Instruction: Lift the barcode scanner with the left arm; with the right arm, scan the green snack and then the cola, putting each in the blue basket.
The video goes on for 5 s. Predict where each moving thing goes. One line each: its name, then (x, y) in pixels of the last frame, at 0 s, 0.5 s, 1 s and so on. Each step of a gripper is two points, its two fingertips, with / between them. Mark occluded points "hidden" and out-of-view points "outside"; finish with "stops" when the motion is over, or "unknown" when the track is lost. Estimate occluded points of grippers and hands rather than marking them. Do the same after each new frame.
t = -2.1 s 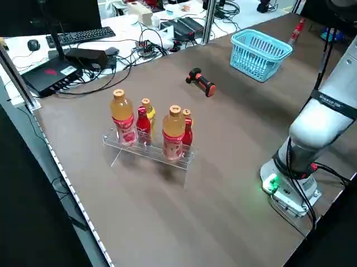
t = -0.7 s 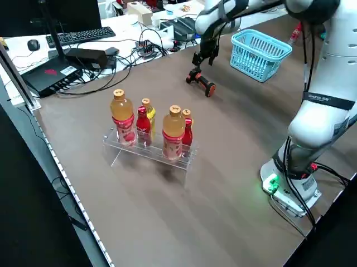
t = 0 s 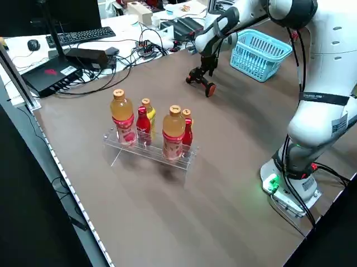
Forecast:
black and orange barcode scanner: (201, 82) (201, 82) (201, 82) (200, 82) (200, 82) (206, 68) (212, 53) (233, 32) (256, 10) (261, 8) (264, 10)
green snack packet: hidden hidden hidden hidden hidden hidden (276, 16) (271, 17) (265, 19) (263, 21) (262, 23)
left gripper: (197, 81)/(211, 76) (197, 84)/(210, 78) (198, 87)/(210, 81) (199, 88)/(208, 82) (201, 87)/(206, 83) (207, 73)/(212, 69) (213, 58)/(217, 55) (233, 37)/(238, 34) (256, 16)/(261, 12) (262, 14)/(266, 10) (264, 15)/(268, 11)
right gripper: outside outside outside outside outside outside (274, 14)/(279, 14) (269, 15)/(274, 16) (263, 17)/(267, 18) (261, 19)/(266, 20) (260, 21)/(265, 22)

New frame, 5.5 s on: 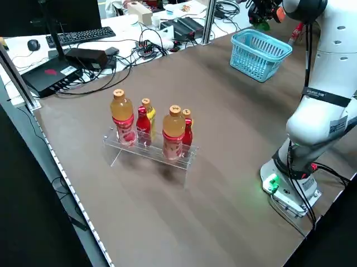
black and orange barcode scanner: (266, 11) (257, 12) (249, 14) (242, 18) (238, 23) (236, 26) (235, 28) (235, 28) (234, 29) stops
green snack packet: (261, 25) (260, 26) (259, 32) (257, 44) (255, 50) hidden hidden hidden hidden hidden hidden
left gripper: (267, 17)/(271, 13) (257, 17)/(261, 13) (249, 19)/(254, 15) (243, 23)/(247, 19) (238, 28)/(243, 24) (236, 31)/(241, 28) (236, 33)/(240, 29) (235, 33)/(240, 29) (234, 34)/(239, 30) (234, 36)/(238, 32) (233, 37)/(237, 33)
right gripper: (259, 23)/(264, 24) (259, 24)/(263, 25) (257, 29)/(262, 30) (255, 41)/(259, 42) (251, 44)/(256, 45) (253, 38)/(259, 40) (258, 28)/(266, 32) outside outside (296, 24)/(305, 27) (296, 24)/(304, 26)

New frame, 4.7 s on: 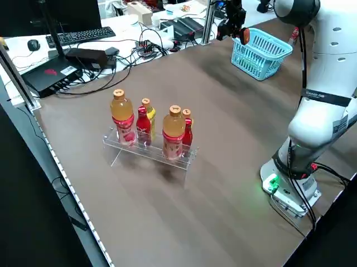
black and orange barcode scanner: (233, 31) (233, 31) (233, 32) (232, 31) (232, 30) (238, 27) (252, 19) (263, 14) (269, 12) (273, 12) (273, 14)
cola bottle with red label: (296, 33) (295, 34) (295, 34) (293, 33) (292, 31) (287, 28) (281, 23) (275, 21) (273, 22) (271, 23) (270, 24)
left gripper: (233, 37)/(238, 33) (233, 37)/(237, 33) (233, 37)/(237, 33) (232, 37)/(237, 33) (232, 36)/(237, 32) (238, 32)/(243, 28) (252, 25)/(256, 21) (263, 20)/(268, 16) (269, 17)/(274, 13) (273, 17)/(277, 13) (273, 19)/(277, 15)
right gripper: (296, 24)/(305, 27) (296, 24)/(304, 26) (297, 24)/(303, 26) (296, 23)/(301, 24) (294, 21)/(299, 23) (290, 18)/(295, 19) (283, 13)/(288, 14) (278, 10)/(283, 12) (275, 12)/(280, 13) (273, 12)/(278, 14) (273, 14)/(278, 15)

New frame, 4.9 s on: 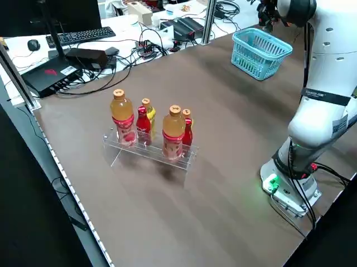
black and orange barcode scanner: (275, 13) (260, 19) (244, 26) (230, 38) (217, 54) (205, 71) (200, 78) (201, 80) stops
cola bottle with red label: (270, 23) (273, 30) (275, 36) (275, 42) (272, 47) (270, 52) (269, 54) stops
left gripper: (275, 18)/(279, 14) (260, 24)/(264, 20) (245, 31)/(249, 27) (231, 43)/(236, 39) (218, 59)/(223, 55) (205, 76)/(210, 71) (198, 70)/(205, 68) (194, 54)/(204, 55) (190, 38)/(203, 42) (193, 27)/(210, 29) outside
right gripper: (272, 13)/(277, 14) (276, 18)/(281, 20) (279, 24)/(284, 26) (279, 30)/(284, 31) (275, 35)/(280, 37) (272, 41)/(277, 43) (271, 38)/(279, 40) (273, 32)/(282, 34) (274, 25)/(286, 27) outside outside

